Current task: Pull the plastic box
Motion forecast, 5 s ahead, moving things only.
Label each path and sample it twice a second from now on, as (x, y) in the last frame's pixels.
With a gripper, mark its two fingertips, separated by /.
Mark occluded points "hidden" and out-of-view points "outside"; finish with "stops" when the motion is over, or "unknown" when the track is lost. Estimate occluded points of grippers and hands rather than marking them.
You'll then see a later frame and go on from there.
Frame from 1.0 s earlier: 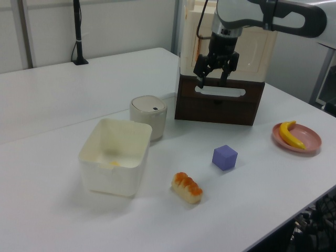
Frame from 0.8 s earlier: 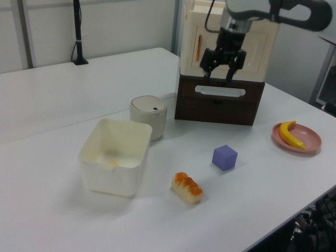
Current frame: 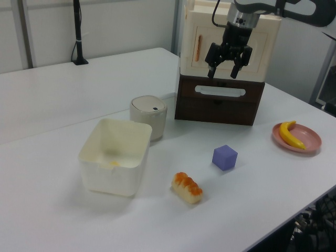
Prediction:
white plastic box: (116, 156) (116, 156) (116, 156) (116, 156) (116, 156) (116, 156) (116, 156) (116, 156) (116, 156) (118, 157) (126, 159)
gripper: (233, 78)/(211, 78) (232, 78)/(210, 78) (231, 79)/(209, 79) (213, 85)/(194, 87) (182, 95)/(173, 104) (159, 114)/(157, 128) (140, 123)/(139, 139) (135, 137)/(136, 153) (136, 142)/(137, 159) (140, 146)/(142, 163) (148, 145)/(150, 162)

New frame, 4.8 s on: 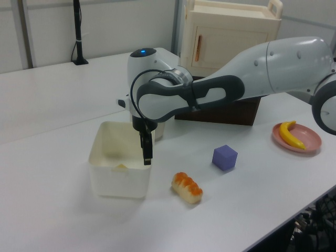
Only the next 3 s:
white plastic box: (122, 159) (131, 159) (140, 158) stops
gripper: (145, 147)/(147, 164) (155, 143)/(157, 160) (164, 139)/(166, 156) (164, 127)/(160, 144) (166, 115)/(147, 124) (234, 74)/(210, 78) (241, 71)/(217, 73)

